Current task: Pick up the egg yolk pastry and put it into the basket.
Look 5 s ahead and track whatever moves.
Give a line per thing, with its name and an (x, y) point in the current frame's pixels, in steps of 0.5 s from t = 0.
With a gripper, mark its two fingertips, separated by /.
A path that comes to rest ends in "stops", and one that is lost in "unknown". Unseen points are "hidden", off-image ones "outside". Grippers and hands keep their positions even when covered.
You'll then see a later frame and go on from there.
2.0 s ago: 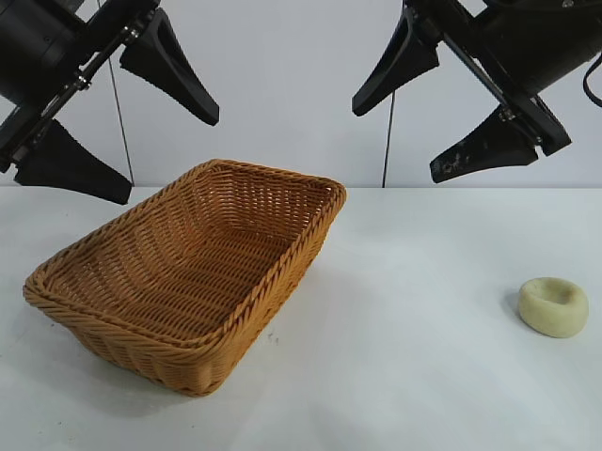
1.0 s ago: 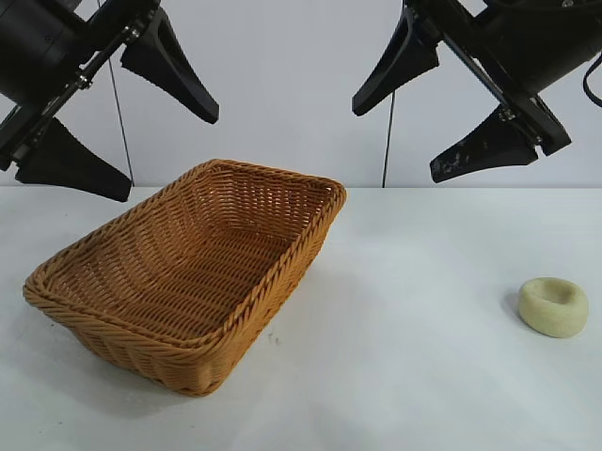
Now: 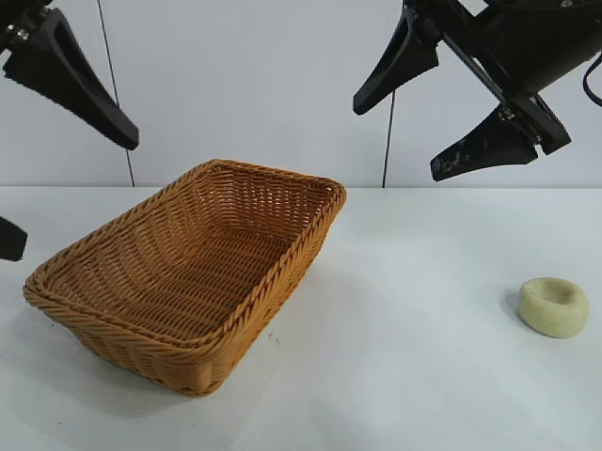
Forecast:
brown wicker basket: (186, 273) (186, 273) (186, 273) (186, 273) (186, 273) (188, 271) (199, 258) (238, 231) (266, 238) (247, 238) (248, 271)
left gripper: (134, 144)/(23, 250) (112, 201)/(1, 294) (110, 210)/(0, 305) (145, 274)/(48, 377) (155, 315)/(83, 403) (127, 320)/(107, 360) (91, 289)/(82, 321) (115, 248)/(87, 246) (134, 235)/(94, 225) (124, 232)/(83, 220) (130, 262)/(93, 252)

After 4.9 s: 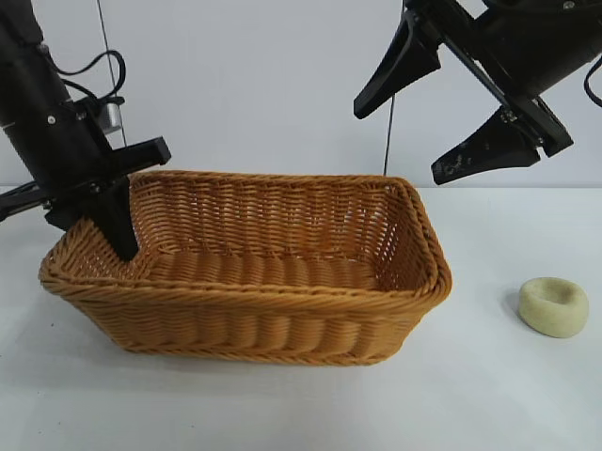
brown wicker basket: (248, 267) (247, 285) (248, 290) stops
left gripper: (129, 257)/(92, 248) (134, 275)/(98, 266) (160, 267)/(88, 274) (172, 211)/(86, 233) (138, 138)/(54, 153) (36, 146)/(9, 155) outside outside outside outside outside

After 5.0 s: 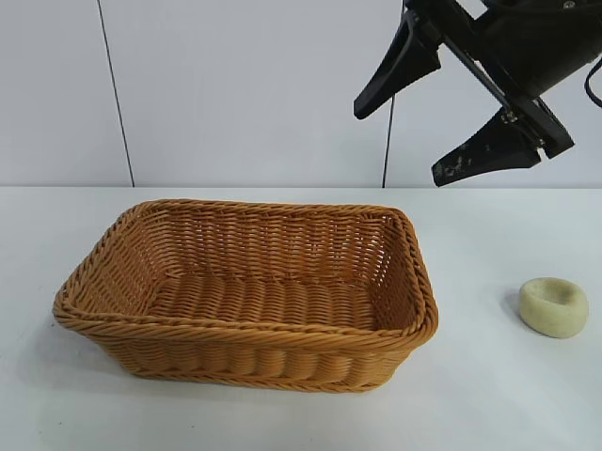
pale yellow egg yolk pastry: (553, 307) (553, 307) (553, 307) (553, 307) (553, 307) (553, 307) (553, 307) (554, 305) (559, 292) (574, 166) (506, 146)
right gripper: (357, 114)/(435, 178) (365, 123)/(445, 182) (382, 135)/(466, 186) (492, 175)/(568, 195) (552, 217)/(600, 225) (528, 274)/(600, 281) (522, 309)/(597, 315) (542, 316)/(584, 308) (552, 303)/(586, 288) (570, 177)/(600, 158) (500, 159)/(534, 138)

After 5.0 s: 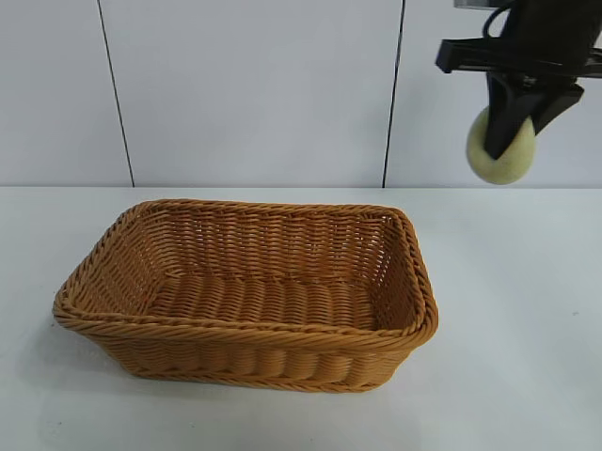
pale yellow egg yolk pastry: (500, 145) (368, 159) (262, 234) (247, 266) (245, 282) (246, 299) stops
right gripper: (494, 158)/(529, 137) (362, 173)/(395, 151) (257, 250)/(285, 229) (243, 280)/(267, 264) (230, 284)/(277, 268) (216, 244)/(310, 222) (261, 162)/(356, 149) (357, 138)/(450, 130) (462, 125)/(553, 122) (519, 123)/(600, 121) outside

